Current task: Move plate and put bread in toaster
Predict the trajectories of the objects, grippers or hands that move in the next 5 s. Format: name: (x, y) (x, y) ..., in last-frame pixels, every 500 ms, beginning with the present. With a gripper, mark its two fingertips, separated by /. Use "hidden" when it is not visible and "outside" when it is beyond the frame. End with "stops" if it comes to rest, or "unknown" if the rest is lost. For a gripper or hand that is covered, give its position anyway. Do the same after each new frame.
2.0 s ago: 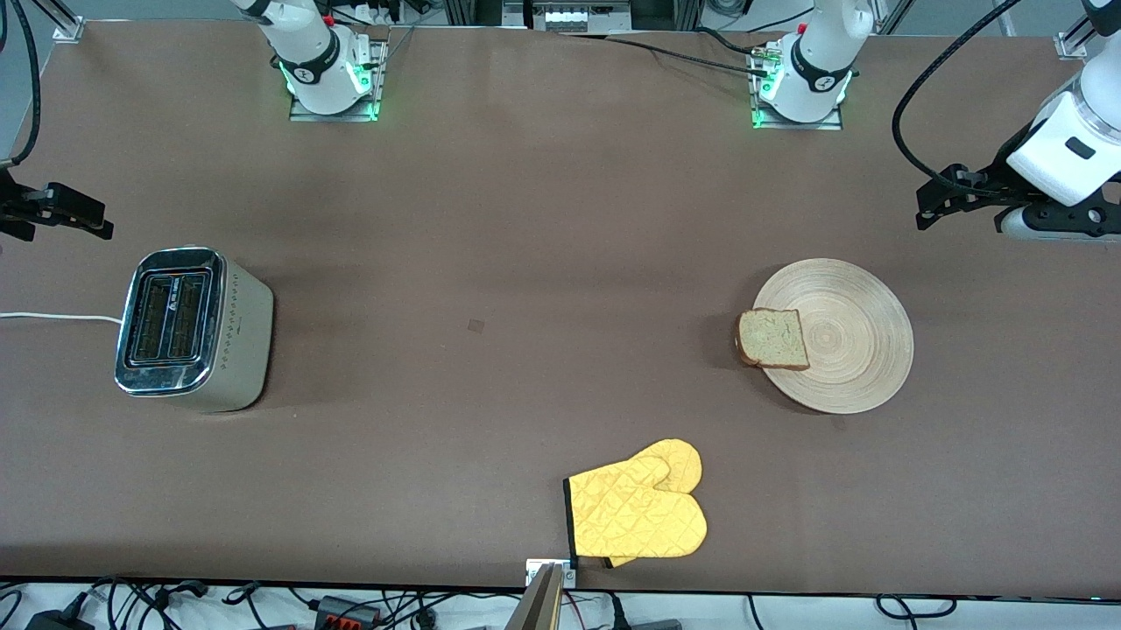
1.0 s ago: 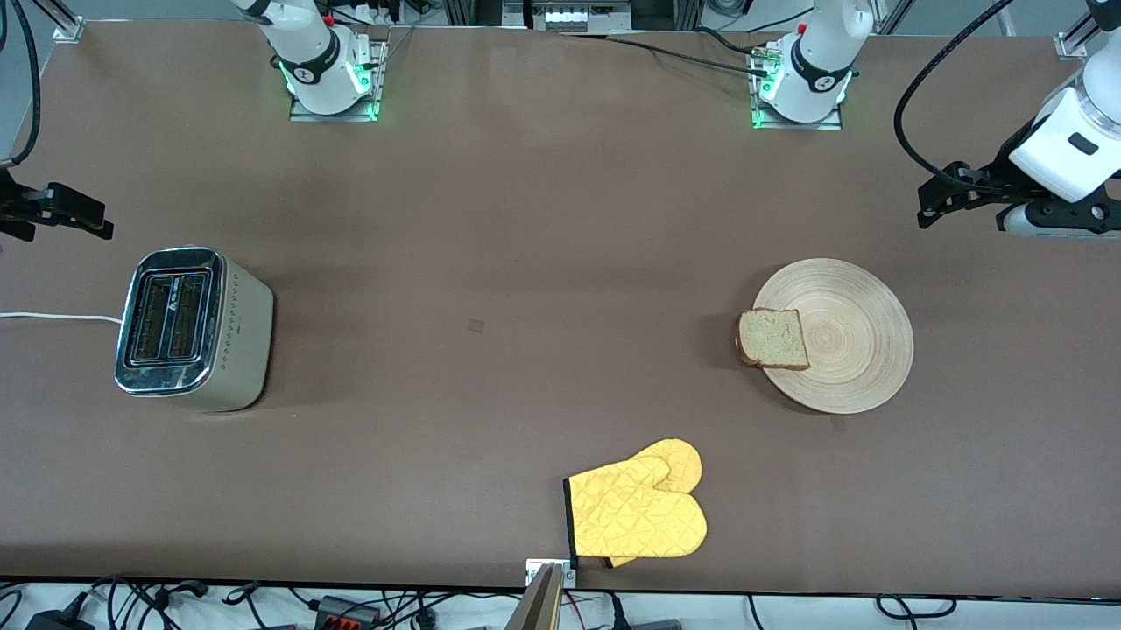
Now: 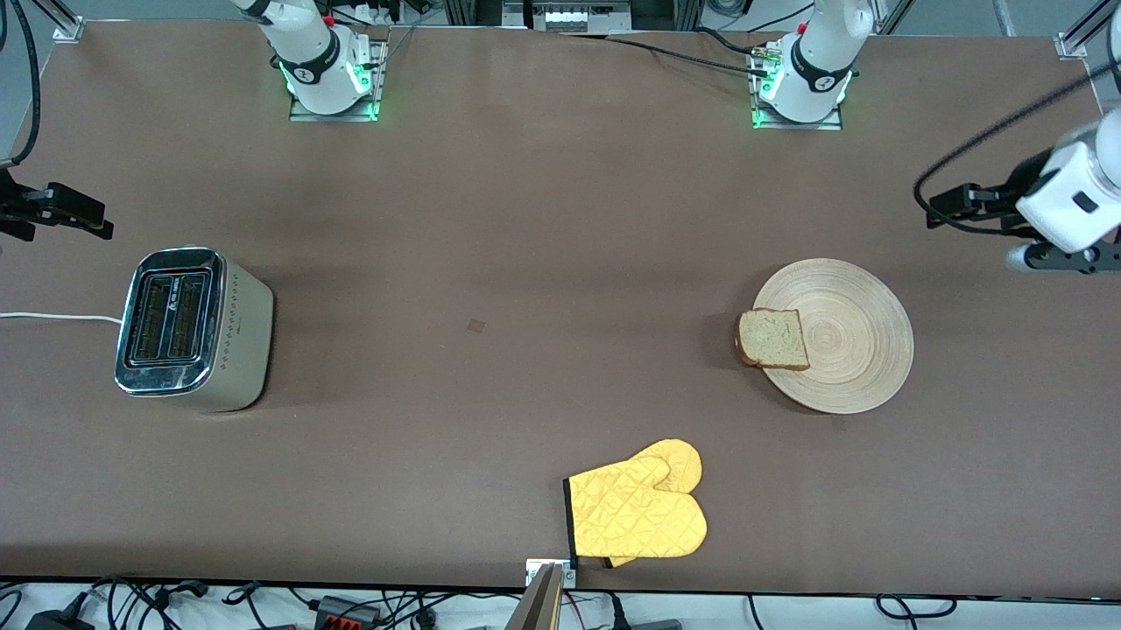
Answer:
round wooden plate: (832, 336) (832, 336) (832, 336) (832, 336) (832, 336) (832, 335) (832, 332) (822, 322) (757, 306) (634, 327) (555, 324)
slice of bread: (772, 338) (772, 338) (772, 338) (772, 338) (772, 338) (772, 337) (769, 335) (761, 319) (697, 292) (571, 320) (493, 323)
robot's left gripper: (931, 221)/(998, 222) (992, 252)/(1028, 258) (968, 286)/(965, 298) (937, 316)/(933, 334) (921, 335)/(920, 348) (895, 340)/(895, 349) (884, 339)/(884, 341) (878, 330)/(878, 332) (807, 326)/(807, 327) (684, 346)/(684, 348) (603, 341)/(604, 342)

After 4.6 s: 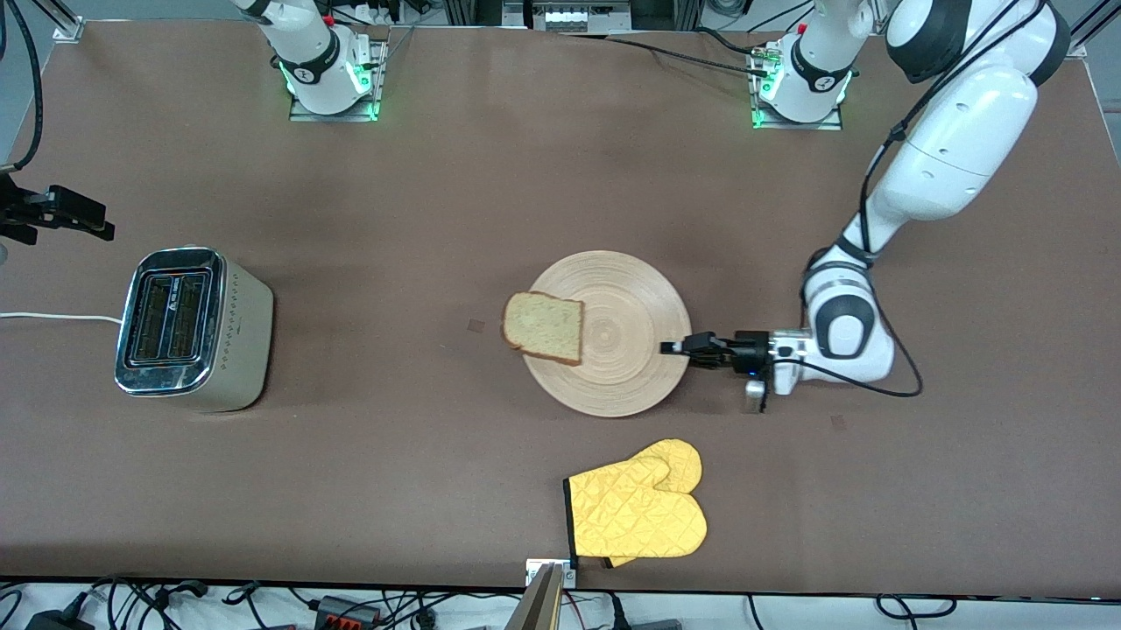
round wooden plate: (606, 333) (541, 322) (499, 315) stops
slice of bread: (543, 327) (479, 322) (438, 319) stops
robot's left gripper: (662, 347)/(662, 349) (588, 337)/(590, 339) (550, 316)/(552, 317) (554, 321)/(564, 330) (606, 328)/(617, 351) (681, 309)/(685, 340) (759, 302)/(770, 335) (802, 291)/(839, 327) (877, 251)/(943, 277) (940, 232)/(1013, 236) (934, 204)/(1009, 208)
robot's right gripper: (39, 237)/(109, 234) (65, 230)/(132, 225) (171, 247)/(225, 236) (280, 301)/(323, 296) (320, 314)/(356, 311) (362, 320)/(389, 316) (380, 324)/(405, 315) (394, 321)/(419, 309) (398, 323)/(415, 315) (401, 323)/(413, 317) (404, 322)/(407, 320)

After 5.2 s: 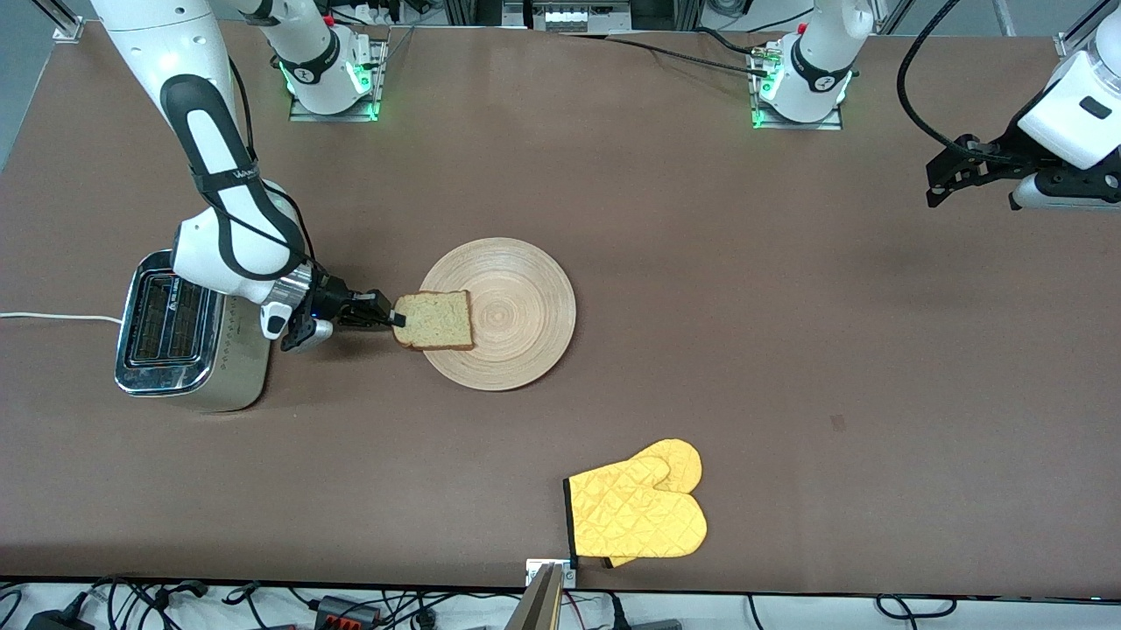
slice of bread: (433, 320) (411, 333) (366, 328) (287, 296) (206, 297) (153, 307) (156, 317) (155, 315) (155, 314) (156, 314) (166, 318)
robot's right gripper: (403, 323)/(405, 322) (383, 336)/(385, 335) (335, 334)/(337, 333) (259, 302)/(262, 301) (159, 298)/(165, 297) (115, 314)/(122, 313) (125, 324)/(132, 323) (126, 325)/(133, 324) (120, 318)/(127, 317) (117, 314)/(123, 313) (136, 324)/(142, 323)

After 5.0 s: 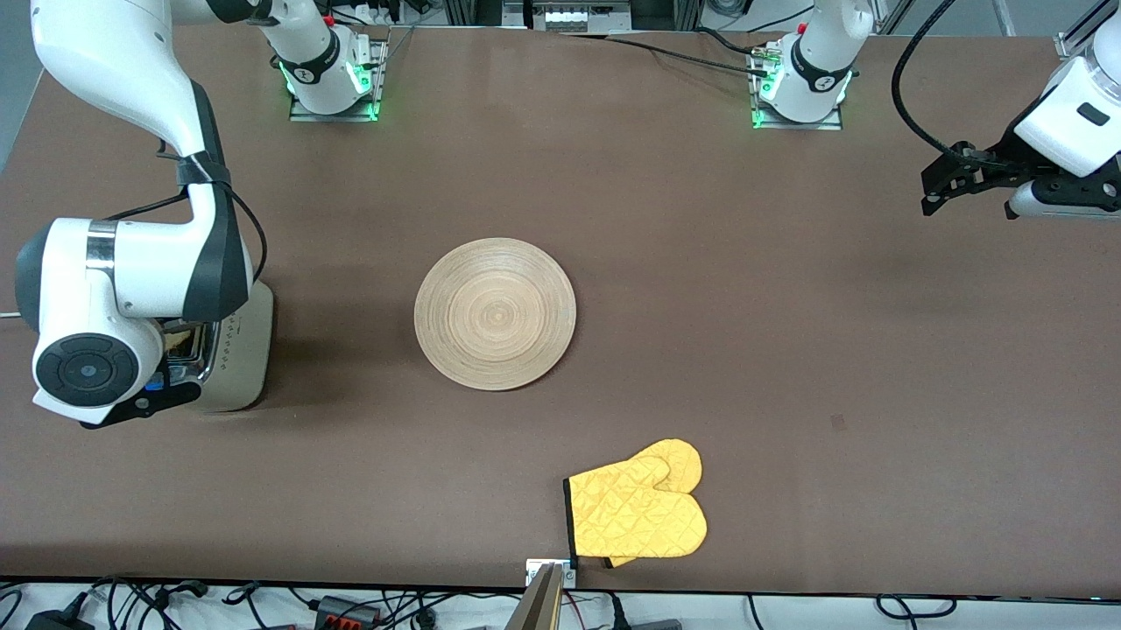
robot's right gripper: (136, 325)/(142, 324) (141, 332)/(147, 332) (138, 335)/(170, 331) (105, 324)/(177, 320) (65, 315)/(135, 311) (65, 299)/(134, 292) (50, 284)/(123, 277) (23, 218)/(94, 216) (42, 215)/(112, 213) (40, 219)/(108, 219) (15, 216)/(82, 220)

